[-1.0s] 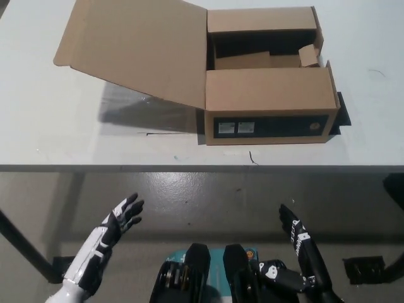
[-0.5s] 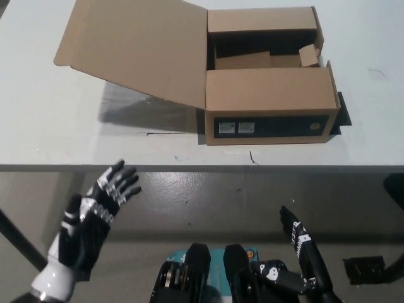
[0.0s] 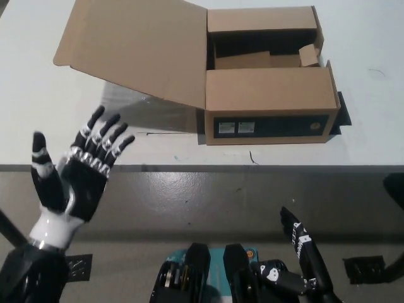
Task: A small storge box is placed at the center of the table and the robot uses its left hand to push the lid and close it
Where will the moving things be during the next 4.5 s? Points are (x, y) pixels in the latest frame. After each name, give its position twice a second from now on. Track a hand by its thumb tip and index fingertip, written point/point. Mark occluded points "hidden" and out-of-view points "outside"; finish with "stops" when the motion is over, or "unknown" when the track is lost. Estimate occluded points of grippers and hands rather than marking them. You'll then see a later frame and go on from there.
brown cardboard box lid: (139, 48) (139, 48) (139, 48) (139, 48) (149, 47) (202, 43) (264, 55) (278, 58) (277, 51) (275, 52)
left robot hand: (39, 134)/(102, 107) (17, 99)/(87, 80) (38, 104)/(103, 92) (53, 103)/(112, 98) (66, 60)/(119, 65) (113, 10)/(167, 11) (216, 36)/(244, 48) (253, 73)/(268, 77) (231, 127)/(252, 121) (154, 217)/(202, 153)
right robot hand: (252, 265)/(283, 208) (252, 264)/(283, 206) (252, 260)/(283, 203) (250, 256)/(283, 199) (250, 255)/(282, 199) (249, 255)/(282, 198) stops

